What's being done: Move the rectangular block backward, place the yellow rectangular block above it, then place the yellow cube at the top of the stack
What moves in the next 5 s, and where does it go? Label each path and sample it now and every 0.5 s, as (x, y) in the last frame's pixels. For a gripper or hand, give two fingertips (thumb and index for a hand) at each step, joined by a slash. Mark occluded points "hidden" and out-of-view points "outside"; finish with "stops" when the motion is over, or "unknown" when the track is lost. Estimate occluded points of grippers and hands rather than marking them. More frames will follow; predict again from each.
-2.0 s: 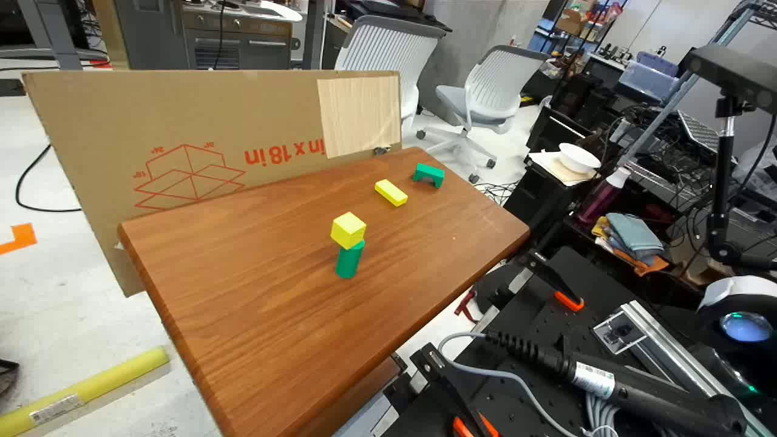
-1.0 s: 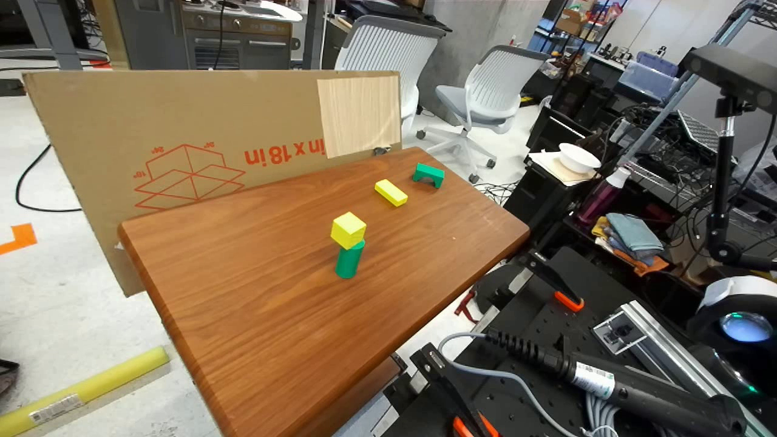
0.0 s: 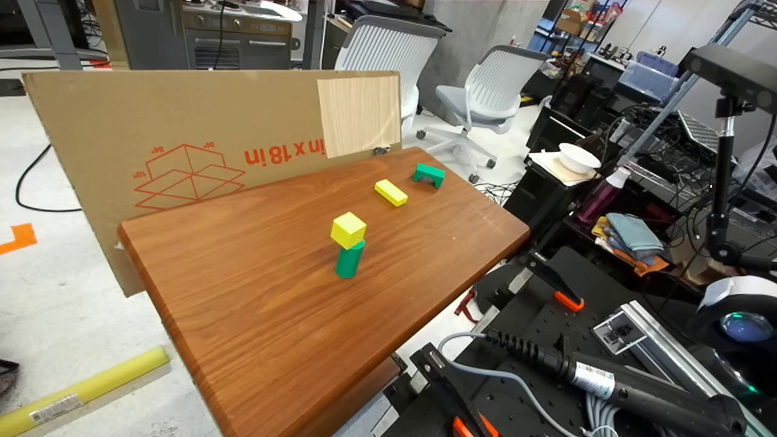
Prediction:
human hand: outside outside outside outside (767, 204)/(764, 217) (747, 197)/(742, 214) (737, 202)/(734, 220) (714, 209)/(702, 224) (705, 216)/(689, 232) stops
gripper: outside outside outside (685, 68)/(692, 64) (560, 145)/(544, 161) (515, 156)/(498, 173) (478, 160)/(461, 176) (457, 157)/(439, 174) (454, 163)/(439, 182) (446, 167)/(435, 187) (439, 166)/(432, 181)

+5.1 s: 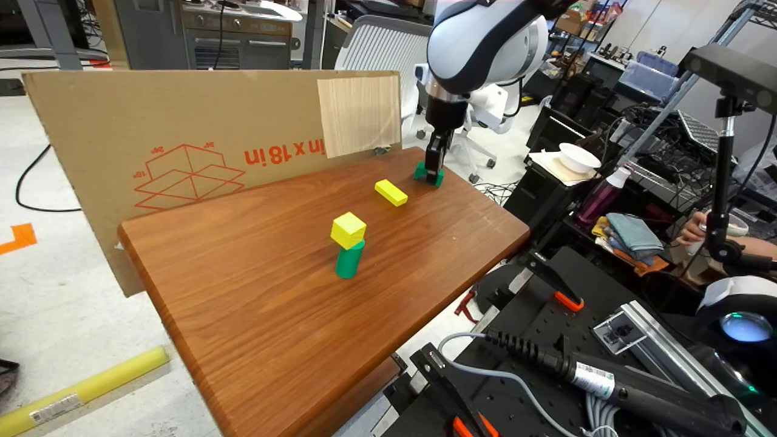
green arch block: (429, 174) (437, 186) (444, 199) (456, 230) (449, 225) stops
human hand: (704, 217)/(687, 233) outside outside outside outside outside outside outside outside (754, 192)/(748, 214) (722, 191)/(713, 213)
gripper: (437, 170)/(432, 182) (434, 174)/(432, 182) (444, 193)/(447, 202) (459, 233)/(470, 245) (446, 221)/(458, 233) (444, 219)/(456, 231) (439, 221)/(460, 246) (436, 215)/(462, 252) (469, 176)/(481, 211) (467, 158)/(461, 183) (436, 156)/(409, 168)

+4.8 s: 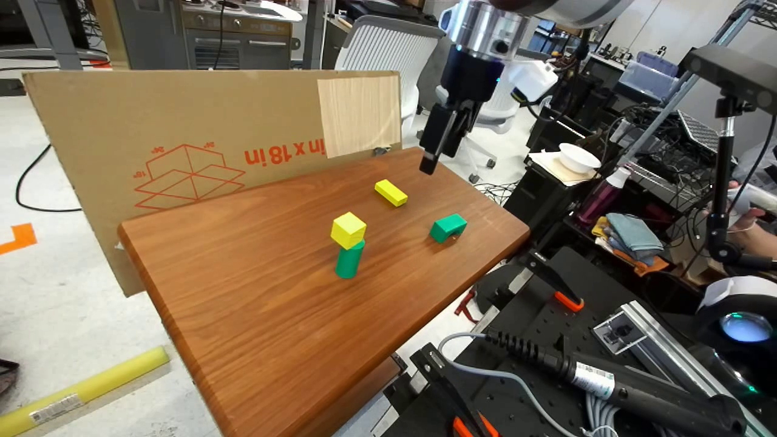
yellow rectangular block: (391, 193) (391, 193) (391, 193) (390, 193) (388, 194) (396, 194) (425, 203) (455, 216) (455, 215) (448, 210) (454, 209)
human hand: (734, 185)/(732, 209) (705, 199)/(690, 219) (682, 208)/(674, 227) (681, 213)/(676, 232) (722, 209)/(717, 228) (766, 208)/(758, 226) (770, 231)/(769, 244) outside outside (773, 245)/(771, 255) (773, 250)/(770, 258)
gripper: (448, 156)/(427, 172) (424, 164)/(392, 172) (405, 179)/(369, 186) (397, 192)/(367, 199) (388, 189)/(375, 192) (390, 188)/(379, 192) (417, 196)/(412, 205) (440, 213)/(443, 224) (439, 212)/(449, 224) (429, 209)/(442, 220) (439, 210)/(452, 222)

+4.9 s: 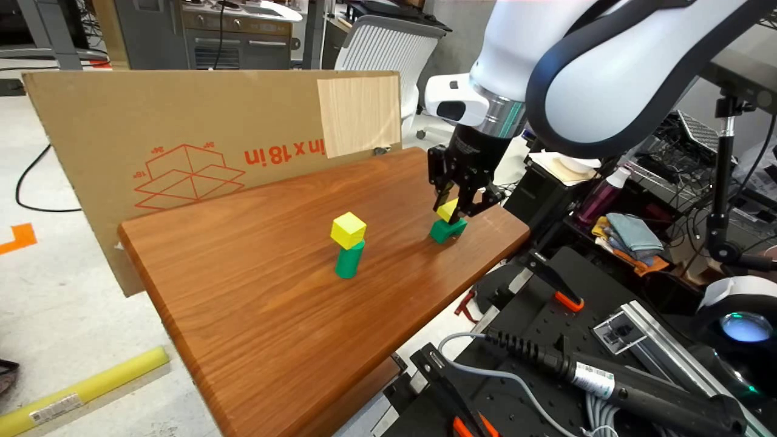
human hand: (773, 250)/(770, 257) (772, 251)/(769, 259) (773, 252)/(770, 260) outside outside outside outside outside outside (769, 215)/(765, 237) (772, 211)/(767, 231)
gripper: (439, 210)/(452, 221) (441, 213)/(453, 224) (442, 216)/(457, 229) (436, 204)/(465, 236) (427, 199)/(452, 237) (430, 202)/(435, 242) (446, 183)/(430, 217) (430, 197)/(396, 232) (401, 216)/(349, 248) (387, 216)/(331, 240) (371, 238)/(336, 254)

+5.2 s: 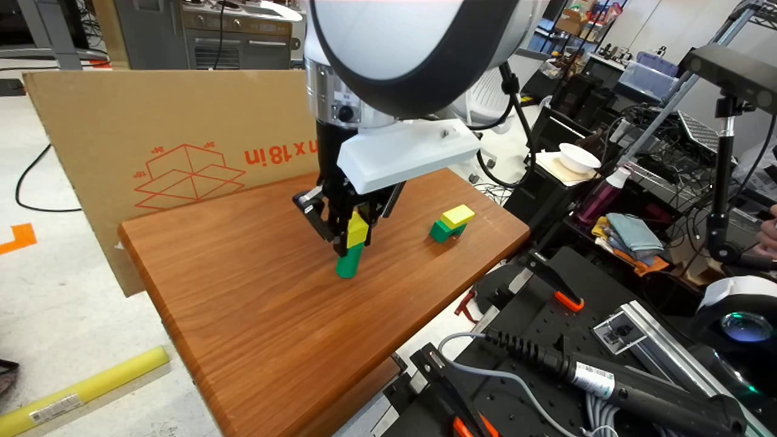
yellow cube: (352, 228) (352, 218) (356, 219) (357, 223) (357, 225) (357, 225) (354, 225) (359, 217) (409, 195) (453, 184) (472, 190)
gripper: (363, 241)/(341, 251) (361, 231)/(341, 240) (364, 231)/(345, 239) (374, 231)/(344, 245) (385, 220)/(332, 244) (379, 221)/(329, 243) (359, 228)/(339, 237) (364, 220)/(345, 229) (416, 197)/(402, 205) (461, 186)/(450, 193) (476, 194)/(466, 202)

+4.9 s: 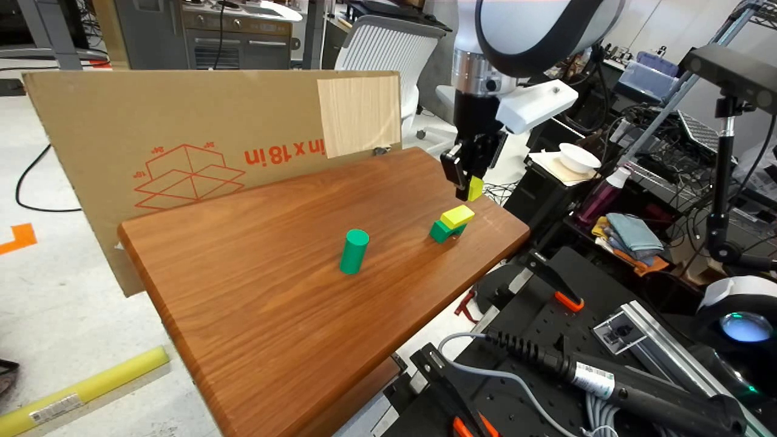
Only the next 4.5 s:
yellow cube: (470, 186) (473, 199) (458, 203) (464, 195) (469, 189) (474, 195) (474, 204) (472, 207) stops
gripper: (474, 191)/(463, 198) (477, 203)/(467, 211) (459, 210)/(450, 217) (465, 198)/(458, 204) (470, 193)/(463, 200) (474, 198)/(466, 204) (474, 209)/(465, 216) (472, 210)/(463, 217) (468, 208)/(459, 215) (470, 203)/(452, 216)

